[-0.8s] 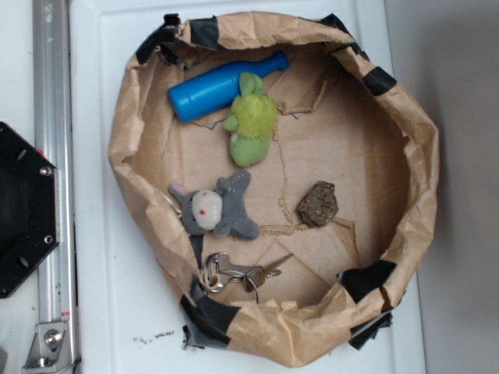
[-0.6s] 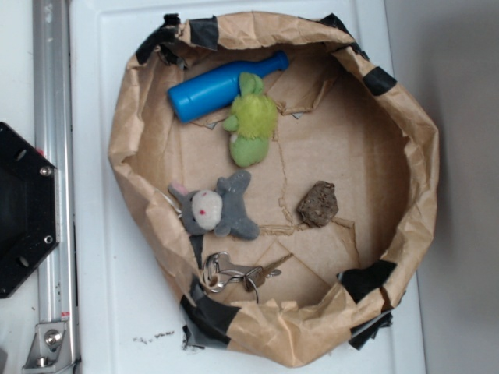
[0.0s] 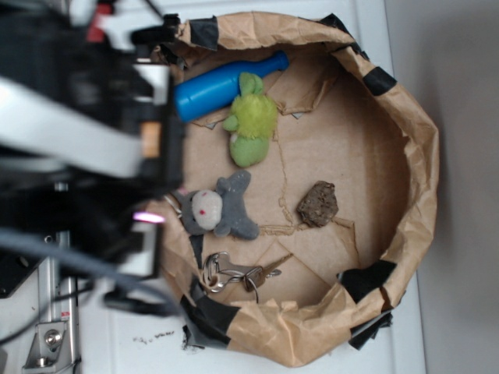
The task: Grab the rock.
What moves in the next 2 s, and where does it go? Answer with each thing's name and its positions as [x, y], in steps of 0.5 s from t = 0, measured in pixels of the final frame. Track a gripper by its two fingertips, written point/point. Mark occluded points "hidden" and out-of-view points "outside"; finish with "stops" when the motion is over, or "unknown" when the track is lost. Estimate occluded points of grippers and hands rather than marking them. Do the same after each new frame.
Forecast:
robot's right gripper: [156, 124]/[142, 233] [274, 133]/[265, 208] [316, 164]/[311, 234] [336, 195]/[328, 251] [325, 194]/[315, 258]

